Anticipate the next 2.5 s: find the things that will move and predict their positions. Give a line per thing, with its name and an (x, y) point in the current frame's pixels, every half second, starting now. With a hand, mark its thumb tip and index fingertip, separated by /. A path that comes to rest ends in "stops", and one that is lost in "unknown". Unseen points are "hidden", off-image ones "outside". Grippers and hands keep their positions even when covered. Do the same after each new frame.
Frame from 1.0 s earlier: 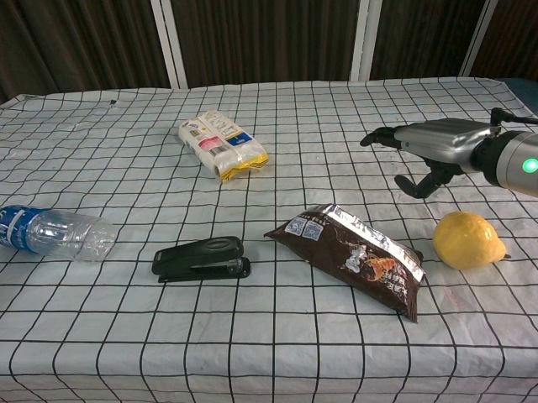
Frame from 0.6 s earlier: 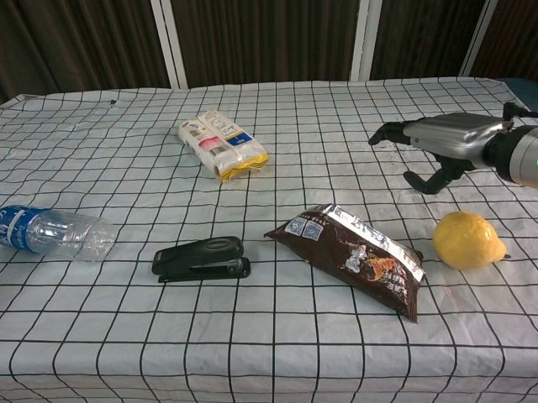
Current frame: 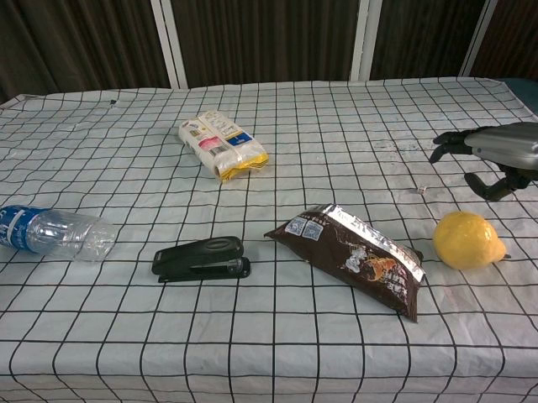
robot hand: (467, 175)/(430, 162) (461, 191)/(425, 179) (460, 194)/(423, 182) (462, 195)/(426, 184) (470, 191)/(435, 180) outside

